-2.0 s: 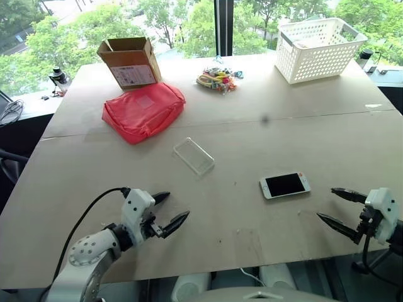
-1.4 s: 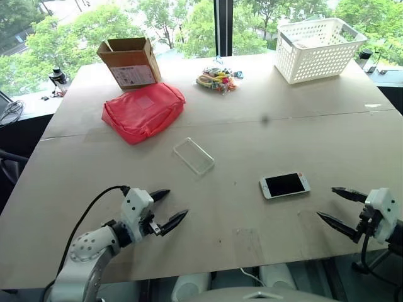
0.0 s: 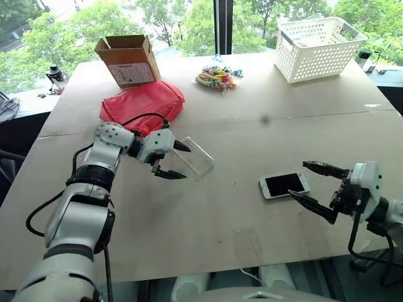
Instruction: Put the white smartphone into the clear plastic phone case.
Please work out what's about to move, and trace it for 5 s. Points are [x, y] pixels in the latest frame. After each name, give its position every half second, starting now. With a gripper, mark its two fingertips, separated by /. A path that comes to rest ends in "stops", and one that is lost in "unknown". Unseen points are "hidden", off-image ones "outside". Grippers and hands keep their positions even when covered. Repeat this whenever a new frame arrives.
clear plastic phone case: [194, 156] [195, 155] [190, 154] [203, 163] [227, 182] [229, 192] stops
white smartphone: [285, 185] [285, 185] [285, 185] [285, 185] [285, 185] [285, 185] [285, 185] [276, 178] [276, 178] [277, 178] [280, 179]
left gripper: [191, 151]/[187, 177] [191, 154]/[184, 178] [193, 161]/[193, 164] [209, 170]/[208, 173] [233, 188]/[234, 194] [239, 193]/[241, 206] [225, 166]/[231, 194] [219, 163]/[228, 191] [218, 161]/[227, 189] [219, 161]/[227, 190] [218, 165]/[226, 193]
right gripper: [302, 163]/[288, 191] [297, 155]/[283, 184] [292, 155]/[279, 185] [292, 156]/[278, 186] [293, 161]/[279, 189] [300, 167]/[284, 193] [307, 198]/[288, 215] [285, 151]/[268, 163] [294, 153]/[271, 165] [292, 151]/[268, 167] [296, 161]/[273, 181]

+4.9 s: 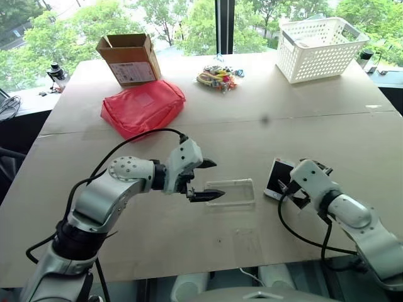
white smartphone: [280, 179] [281, 179] [277, 175] [275, 172] [274, 172] [271, 171] [272, 171] [266, 160] [255, 173] [248, 183] [246, 187]
left gripper: [217, 165]/[225, 193] [219, 164]/[227, 193] [220, 164]/[227, 193] [220, 162]/[228, 191] [219, 151]/[228, 181] [218, 149]/[228, 179] [218, 149]/[228, 179] [213, 156]/[218, 171] [218, 169]/[219, 171] [226, 180]/[227, 183] [230, 185]/[231, 188]
right gripper: [300, 160]/[278, 181] [276, 162]/[256, 181] [289, 169]/[268, 185] [297, 172]/[276, 187] [286, 168]/[273, 189] [280, 165]/[267, 185] [282, 165]/[269, 182] [275, 151]/[267, 174] [260, 161]/[260, 187] [251, 170]/[254, 195] [248, 175]/[252, 199]

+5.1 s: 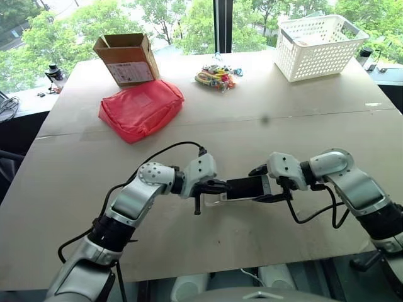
left gripper: [230, 186]/[231, 189] [232, 188]/[232, 191] [234, 189]/[234, 192] [235, 190]/[236, 193] [236, 191]/[236, 194] [237, 193]/[237, 195] [237, 193]/[237, 195] [236, 192]/[236, 194] [227, 179]/[228, 182] [213, 174]/[213, 176] [214, 182]/[215, 184]
right gripper: [248, 175]/[252, 199] [246, 177]/[251, 198] [245, 176]/[249, 198] [245, 173]/[251, 202] [249, 177]/[255, 206] [258, 180]/[263, 209] [253, 177]/[256, 206] [281, 181]/[282, 189] [271, 187]/[272, 190] [269, 187]/[270, 189] [267, 185]/[268, 188]

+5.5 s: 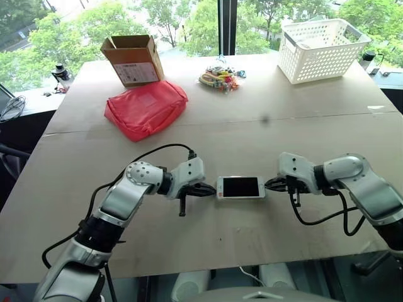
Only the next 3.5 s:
left gripper: [216, 190]/[216, 193] [222, 187]/[222, 190] [230, 183]/[230, 186] [231, 182]/[231, 185] [229, 184]/[229, 186] [229, 186]/[229, 188] [215, 176]/[220, 188] [194, 164]/[205, 189]
right gripper: [264, 184]/[265, 187] [264, 184]/[264, 187] [263, 184]/[264, 187] [259, 185]/[259, 188] [256, 186]/[257, 189] [256, 189]/[257, 192] [267, 179]/[266, 192] [286, 164]/[282, 193]

